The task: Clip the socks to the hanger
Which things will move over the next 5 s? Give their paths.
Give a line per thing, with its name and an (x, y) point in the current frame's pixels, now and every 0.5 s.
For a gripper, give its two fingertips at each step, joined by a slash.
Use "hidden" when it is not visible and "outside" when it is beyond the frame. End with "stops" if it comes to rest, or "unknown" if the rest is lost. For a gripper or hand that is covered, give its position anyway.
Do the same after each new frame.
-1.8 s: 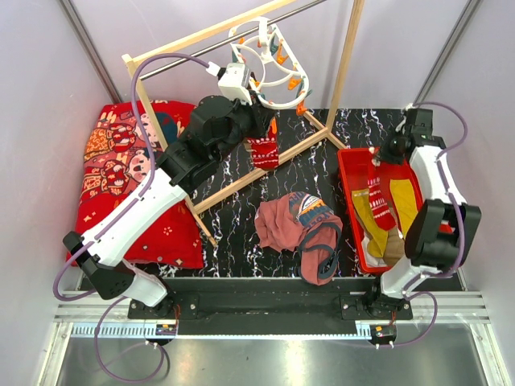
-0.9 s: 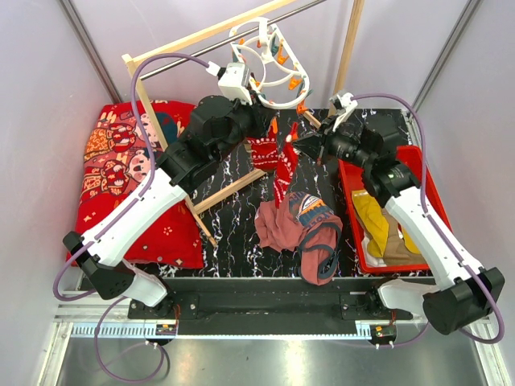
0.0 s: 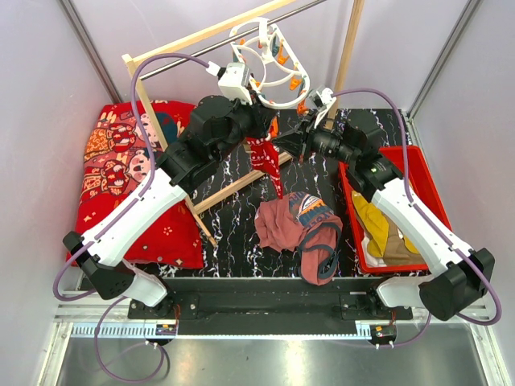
white clip hanger: (270, 66) (272, 66) (270, 66) (263, 61) (257, 61) (253, 60) (255, 59) (261, 57) (267, 53) stops
red patterned sock: (272, 161) (269, 159) (277, 159) (297, 129) (301, 123) (303, 111) hidden (304, 119) (313, 113) (304, 114) (309, 113)
red patterned sock: (261, 149) (261, 149) (273, 151) (280, 131) (293, 125) (296, 111) hidden (297, 123) (306, 116) (298, 116) (303, 115)
brown striped sock: hidden hidden (248, 121) (238, 116) (252, 132) (249, 131) (248, 127) (252, 121) (261, 114) (266, 129) (269, 128)
brown striped sock: hidden (249, 133) (259, 138) (263, 127) (276, 129) (275, 123) (274, 125) (278, 122) (285, 113) (289, 119) (295, 115)
robot's left gripper: (271, 110)/(273, 110) (263, 107)/(284, 110) (259, 106)/(283, 108) (237, 104)/(265, 104) (208, 100)/(239, 99) (203, 100)/(233, 100) (202, 103)/(232, 103) (200, 103)/(230, 102) (200, 99)/(231, 99) (218, 97)/(243, 96) (227, 94)/(247, 92)
robot's right gripper: (273, 140)/(273, 140) (274, 134)/(274, 134) (275, 134)/(285, 126) (296, 126)/(315, 117) (290, 134)/(309, 122) (262, 135)/(276, 120) (222, 130)/(234, 113) (222, 110)/(241, 99) (250, 105)/(270, 98) (262, 100)/(283, 93) (265, 101)/(286, 94)

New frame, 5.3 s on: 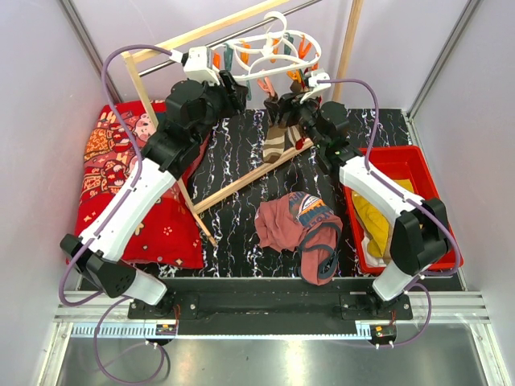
white clip hanger: (266, 54) (265, 59) (265, 63) (265, 66) (264, 66) (262, 66) (260, 66) (258, 65) (260, 64) stops
brown striped sock: (274, 129) (269, 131) (265, 134) (263, 132) (263, 124) (265, 130) (266, 138) stops
brown striped sock: (294, 117) (292, 121) (289, 125) (288, 126) (287, 125) (286, 125) (285, 126) (282, 123) (284, 123) stops
robot's left gripper: (228, 89)/(245, 88) (234, 86)/(241, 85) (234, 95)/(241, 95) (234, 97)/(240, 97) (235, 99)/(242, 99) (235, 99)/(242, 99) (231, 99)/(242, 99) (212, 95)/(235, 95) (235, 102)/(261, 103) (237, 98)/(263, 95) (237, 94)/(256, 91)
robot's right gripper: (266, 101)/(288, 94) (267, 105)/(287, 96) (269, 114)/(285, 97) (252, 125)/(260, 109) (244, 118)/(252, 104) (243, 114)/(248, 106) (244, 111)/(244, 111) stops

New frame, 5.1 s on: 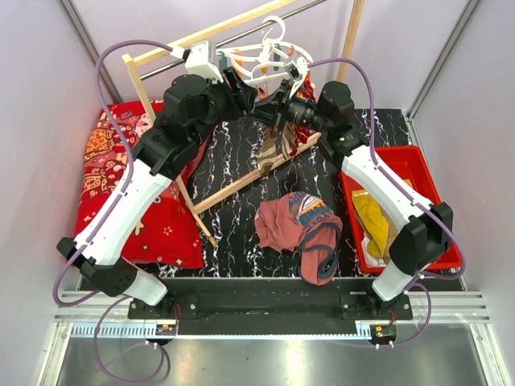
yellow sock: (371, 222) (371, 222) (371, 222) (371, 222) (371, 222) (371, 222) (371, 222) (368, 210) (346, 186) (299, 165) (258, 148)
robot's left gripper: (238, 92)/(255, 90) (241, 91)/(252, 90) (241, 91)/(249, 90) (241, 93)/(248, 92) (242, 93)/(249, 93) (242, 94)/(249, 93) (241, 94)/(248, 94) (241, 94)/(247, 94) (242, 94)/(249, 94) (249, 92)/(256, 92) (251, 93)/(257, 93)
robot's right gripper: (244, 110)/(244, 110) (244, 109)/(244, 109) (241, 117)/(248, 110) (277, 145)/(298, 134) (362, 172)/(382, 176) (361, 191)/(370, 194) (362, 195)/(362, 195) (374, 176)/(374, 176) (348, 145)/(348, 145) (285, 132)/(285, 132) (260, 122)/(260, 122)

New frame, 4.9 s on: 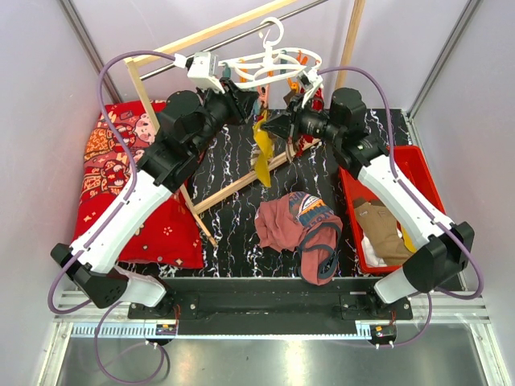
white clip hanger: (268, 67) (268, 66) (268, 66) (267, 67) (266, 67) (263, 67) (256, 62) (259, 61) (262, 59) (264, 57) (269, 56)
red patterned sock: (311, 115) (310, 116) (309, 117) (308, 118) (309, 118) (306, 116) (296, 109) (297, 108) (299, 108) (306, 104) (309, 104)
red patterned sock: (303, 118) (303, 119) (303, 120) (303, 121) (303, 121) (301, 119) (289, 114) (291, 113) (292, 112) (300, 108) (302, 108)
brown striped sock: (291, 125) (290, 125) (290, 125) (290, 125) (292, 125) (290, 123) (279, 120) (280, 119) (282, 118) (291, 118) (290, 112)
yellow sock: (262, 150) (257, 146) stops
robot's left gripper: (251, 92)/(257, 93) (250, 93)/(257, 94) (250, 93)/(256, 94) (248, 95)/(254, 96) (250, 95)/(256, 96) (242, 95)/(261, 97) (220, 95)/(250, 99) (207, 100)/(235, 100) (222, 98)/(244, 97) (228, 89)/(245, 89) (237, 90)/(244, 90)
robot's right gripper: (262, 125)/(262, 125) (257, 116)/(257, 116) (257, 115)/(257, 115) (258, 112)/(258, 112) (257, 110)/(257, 110) (255, 107)/(255, 107) (256, 105)/(256, 105) (259, 109)/(259, 109) stops

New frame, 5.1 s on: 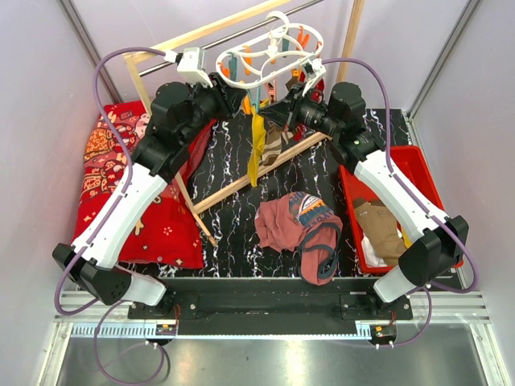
brown striped sock: (290, 111) (300, 117) (294, 120) (291, 120) (284, 114) (291, 118) (285, 114) stops
yellow sock: (407, 216) (407, 216) (407, 216) (407, 216) (407, 216) (404, 213) (378, 158) (322, 152) (275, 163) (251, 157) (246, 151)
robot's left gripper: (237, 90)/(244, 90) (237, 91)/(243, 91) (228, 94)/(234, 94) stops
robot's right gripper: (260, 110)/(260, 110) (262, 115)/(270, 111) (331, 132)/(351, 133) (389, 173)/(406, 180) (389, 189)/(401, 193) (394, 189)/(394, 189) (382, 144)/(382, 144) (323, 135)/(323, 135) (267, 147)/(267, 147) (249, 142)/(249, 142) (245, 132)/(245, 132)

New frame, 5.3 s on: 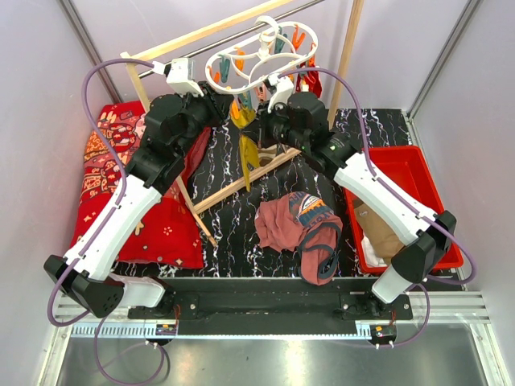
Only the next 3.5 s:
yellow sock: (244, 147) (240, 145) (240, 144) (239, 143) (239, 143) (236, 140) (232, 138) (229, 138)
robot's left gripper: (225, 95)/(230, 95) (225, 95)/(230, 95) (220, 95)/(232, 94) (202, 94)/(231, 92) (180, 127)/(208, 134) (158, 179)/(188, 183) (161, 195)/(191, 197) (161, 193)/(191, 195)
robot's right gripper: (243, 130)/(243, 130) (240, 126)/(240, 126) (238, 124)/(238, 124) (231, 125)/(247, 119) (285, 140)/(315, 132) (363, 169)/(397, 172) (384, 181)/(418, 187) (380, 180)/(415, 185)

